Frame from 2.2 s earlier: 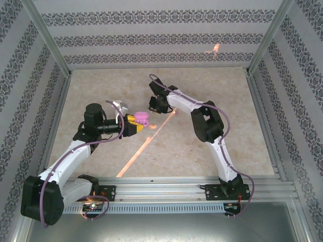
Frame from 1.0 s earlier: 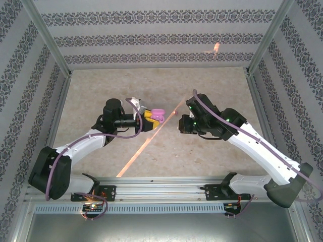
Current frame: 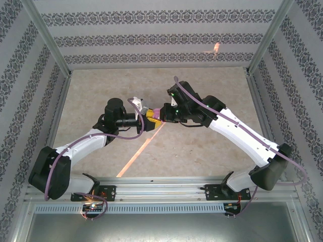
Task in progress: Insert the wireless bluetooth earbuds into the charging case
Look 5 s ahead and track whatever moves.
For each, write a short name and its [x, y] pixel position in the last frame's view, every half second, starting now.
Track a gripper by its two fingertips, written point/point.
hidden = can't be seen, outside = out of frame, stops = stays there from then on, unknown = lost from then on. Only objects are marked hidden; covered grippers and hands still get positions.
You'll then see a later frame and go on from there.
robot's right gripper: [162, 116]/[163, 116] [159, 115]/[160, 115] [156, 116]/[159, 117] [155, 116]/[160, 116] [154, 115]/[160, 115] [166, 103]/[171, 104] [178, 107]/[183, 108] [175, 109]/[180, 111] [170, 110]/[175, 111] [164, 118]/[169, 117] [167, 108]/[171, 108]

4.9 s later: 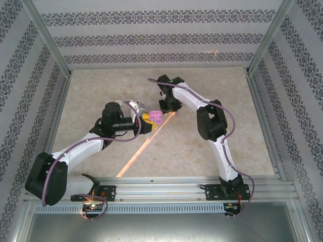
purple earbud: [176, 113] [176, 113] [176, 113] hidden hidden hidden hidden hidden hidden [181, 120] [181, 121]
robot's right gripper: [167, 113]/[171, 112] [168, 106]/[172, 105] [169, 109]/[173, 109] [170, 116]/[174, 115] [176, 128]/[179, 127] [177, 125]/[182, 125] [181, 124]/[185, 126] [180, 122]/[184, 124] [180, 121]/[183, 122] [180, 120]/[183, 121] [180, 117]/[184, 119]

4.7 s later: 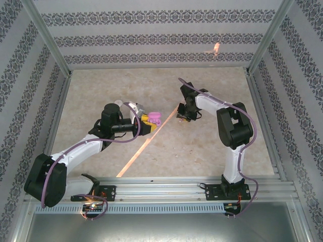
robot's right gripper: [180, 118]/[184, 119] [180, 119]/[183, 120] [180, 119]/[183, 121] [180, 120]/[183, 121] [183, 113]/[186, 114] [180, 110]/[182, 110] [168, 115]/[170, 114] [161, 113]/[163, 113] [160, 113]/[162, 112] [157, 114]/[162, 113] [156, 114]/[161, 113]

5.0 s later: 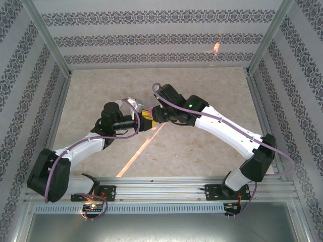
purple earbud charging case: [155, 113] [155, 114] [155, 114] [157, 114] [157, 111] [157, 109] [156, 107] [156, 105] [162, 105] [157, 105] [142, 105]
robot's left gripper: [155, 116]/[157, 120] [155, 116]/[157, 120] [155, 117]/[157, 121] [156, 115]/[158, 119] [157, 112]/[158, 115] [157, 108]/[159, 112] [156, 107]/[158, 111] [156, 105]/[159, 110] [150, 104]/[156, 113] [123, 108]/[136, 114] [119, 114]/[132, 119]
robot's right gripper: [156, 114]/[161, 113] [158, 106]/[165, 106] [158, 104]/[165, 107] [157, 109]/[164, 114] [156, 106]/[160, 112] [155, 102]/[158, 108] [155, 102]/[157, 107] [155, 101]/[156, 106] [163, 102]/[165, 106] [156, 100]/[159, 102] [133, 96]/[136, 98]

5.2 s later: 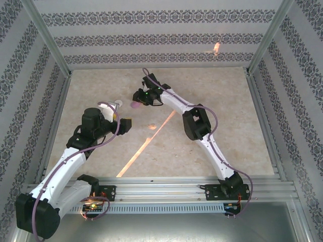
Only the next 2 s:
robot's left gripper: [118, 114]/[130, 119] [113, 113]/[126, 118] [95, 108]/[113, 109] [98, 113]/[115, 114] [95, 116]/[112, 116]
robot's right gripper: [135, 100]/[139, 102] [142, 100]/[149, 102] [174, 90]/[191, 91] [213, 108]/[232, 111] [211, 112]/[228, 114]

